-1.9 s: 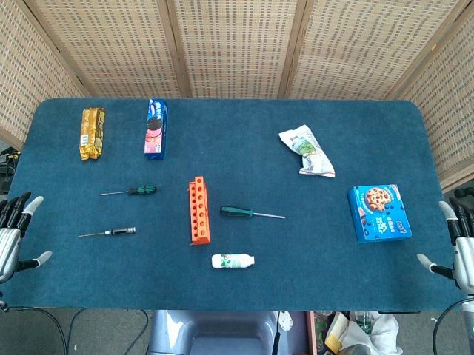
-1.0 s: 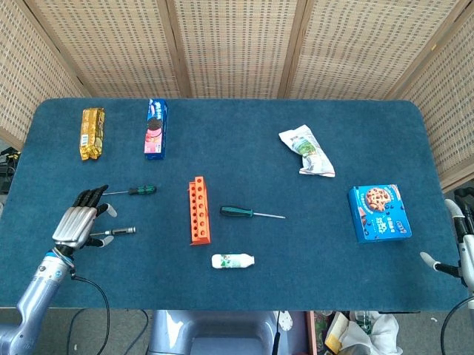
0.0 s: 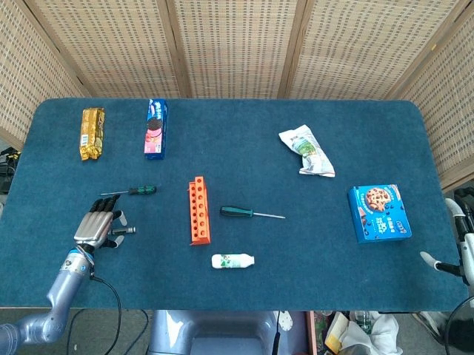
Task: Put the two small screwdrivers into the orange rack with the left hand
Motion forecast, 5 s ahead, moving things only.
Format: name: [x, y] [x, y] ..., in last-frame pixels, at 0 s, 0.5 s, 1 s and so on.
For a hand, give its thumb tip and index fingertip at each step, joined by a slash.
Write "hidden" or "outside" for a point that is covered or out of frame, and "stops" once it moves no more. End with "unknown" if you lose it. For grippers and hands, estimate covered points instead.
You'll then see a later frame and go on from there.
small silver and black screwdriver: [110, 232] [110, 232] [110, 228] [110, 217] [147, 203] [184, 203] [197, 203] [207, 206] [207, 206] [204, 210] [201, 213]
left robot hand: [122, 237]/[125, 224] [124, 236]/[126, 226] [123, 230]/[125, 221] [122, 220]/[124, 211] [151, 209]/[153, 199] [183, 209]/[185, 200] [196, 209]/[196, 198] [207, 212]/[207, 200] [207, 212]/[207, 200] [205, 215]/[205, 205] [202, 218]/[201, 208]

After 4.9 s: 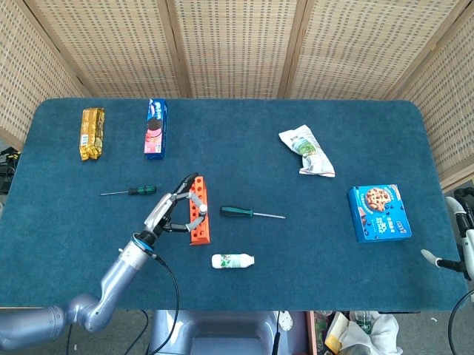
small silver and black screwdriver: [201, 212] [198, 215] [198, 221] [198, 224] [199, 225] [199, 225] [199, 224] stops
left robot hand: [203, 217]/[202, 208] [199, 219]/[198, 210] [195, 227]/[196, 204] [183, 223]/[183, 178] [181, 233]/[191, 201] [188, 235]/[199, 214] [194, 229]/[203, 212] [197, 222]/[204, 207] [178, 210]/[184, 192] [140, 196]/[144, 173] [138, 196]/[140, 177]

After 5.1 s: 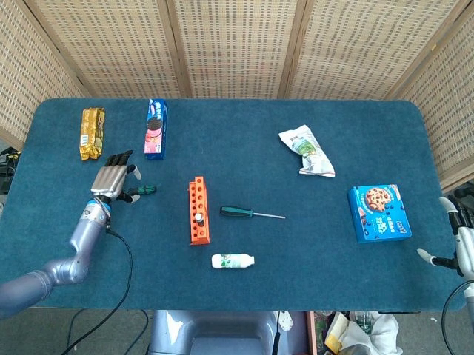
small green and black screwdriver: [131, 192] [131, 192] [131, 192] [131, 191] [131, 191] [131, 189] [133, 184] [135, 179] [162, 171] [188, 169] [193, 169]
left robot hand: [139, 196]/[140, 178] [143, 195]/[144, 181] [148, 195]/[148, 183] [147, 195]/[148, 183] [146, 195]/[147, 184] [146, 192]/[147, 182] [147, 186]/[149, 175] [144, 181]/[146, 169] [165, 172]/[166, 159] [188, 170]/[190, 156] [193, 170]/[194, 157]
right robot hand: [418, 250]/[440, 197] [418, 250]/[439, 197] [419, 250]/[441, 197] [420, 250]/[442, 197] [420, 249]/[442, 197] [420, 249]/[443, 197] [421, 249]/[444, 197] [421, 249]/[446, 197] [423, 249]/[447, 196] stops

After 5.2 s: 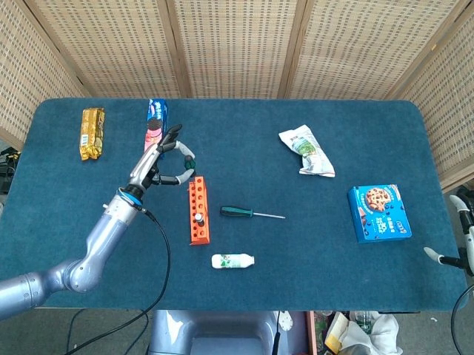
small green and black screwdriver: [193, 169] [193, 168] [194, 166] [195, 166] [196, 168] [193, 167] [193, 169] [197, 177] [200, 184] stops
left robot hand: [193, 170]/[193, 158] [193, 170]/[195, 159] [195, 168]/[198, 158] [196, 168]/[199, 159] [198, 170]/[201, 161] [195, 169]/[198, 160] [194, 170]/[197, 161] [198, 179]/[202, 170] [202, 187]/[205, 178] stops

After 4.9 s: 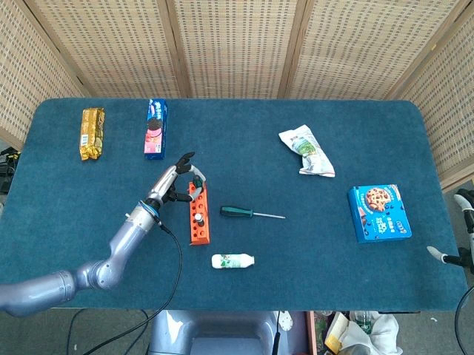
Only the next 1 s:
left robot hand: [200, 189]/[204, 180] [201, 192]/[204, 166] [135, 190]/[124, 143]

